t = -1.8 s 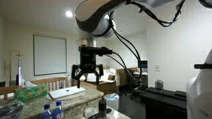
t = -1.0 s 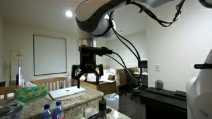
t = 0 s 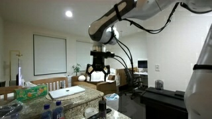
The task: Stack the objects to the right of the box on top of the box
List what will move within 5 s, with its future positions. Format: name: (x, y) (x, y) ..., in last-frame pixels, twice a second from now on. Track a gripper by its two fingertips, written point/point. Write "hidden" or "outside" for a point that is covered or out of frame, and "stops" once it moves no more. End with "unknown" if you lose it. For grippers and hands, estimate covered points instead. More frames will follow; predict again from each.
black spray can: (102, 114) (102, 114) (102, 114) (102, 114) (102, 114) (102, 114) (102, 114) (102, 114) (97, 102) (87, 89) (80, 93)
gripper: (104, 81)/(91, 81) (103, 90)/(90, 90) (109, 95)/(98, 94) (107, 99)/(96, 98) (110, 104)/(98, 103) (107, 104)/(96, 101) (105, 105)/(97, 103) (105, 106)/(99, 104) (103, 96)/(97, 94) (92, 77)/(84, 76) (84, 80)/(75, 81)

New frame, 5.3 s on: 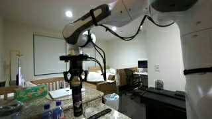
black spray can: (77, 100) (72, 109) (70, 112) stops
gripper: (81, 88)/(72, 89) (76, 96)/(67, 97) (74, 100)/(65, 101) (76, 99)/(63, 100) (79, 87)/(65, 87) (92, 72)/(80, 70) (104, 78)/(93, 77) (108, 91)/(97, 92) (108, 99)/(98, 101) (106, 106)/(95, 107) (105, 104)/(95, 106)

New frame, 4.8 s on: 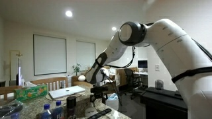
clear plastic cup: (90, 113) (90, 113) (91, 113) (91, 113) (91, 114) (92, 114) (92, 115) (88, 105) (83, 96) (82, 86) (68, 95)
gripper: (105, 105)/(95, 107) (105, 106)/(95, 109) (104, 109)/(94, 112) (100, 111)/(94, 113) (103, 112)/(95, 114) (103, 112)/(97, 114) (99, 113)/(97, 114) (95, 112)/(93, 113) (90, 97)/(88, 97) (90, 86)/(88, 87) (78, 95)/(75, 95)

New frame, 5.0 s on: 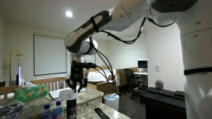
gripper: (78, 95)/(75, 95) (76, 97)/(73, 97) (77, 95)/(74, 95) (78, 92)/(75, 92) (80, 94)/(77, 95) (82, 95)/(79, 96) (86, 93)/(75, 95) (100, 86)/(88, 86) (108, 101)/(97, 101) (110, 109)/(100, 110) (113, 110)/(102, 113)

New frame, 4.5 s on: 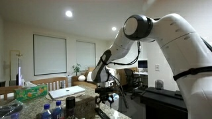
black remote control: (102, 114) (102, 114) (102, 114) (102, 114) (102, 115) (102, 115) (102, 113) (103, 109) (98, 100) (87, 88) (77, 80)
gripper: (110, 109)/(100, 110) (113, 111)/(102, 114) (114, 114)/(104, 118) (111, 115)/outside (109, 117)/outside outside outside (110, 117)/(105, 118) (102, 101)/(96, 101) (87, 80)/(80, 81) (81, 83)/(74, 85)

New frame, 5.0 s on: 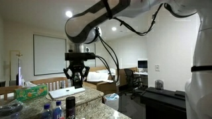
black remote control: (77, 80) (76, 87) (75, 95) (75, 98) (74, 98) (72, 98) stops
gripper: (81, 83)/(74, 85) (78, 99)/(70, 102) (81, 103)/(72, 106) (82, 102)/(74, 105) (80, 101)/(72, 104) (77, 101)/(69, 104) (78, 101)/(70, 104) (77, 101)/(69, 104) (80, 100)/(65, 103) (83, 91)/(66, 93) (102, 65)/(88, 64)

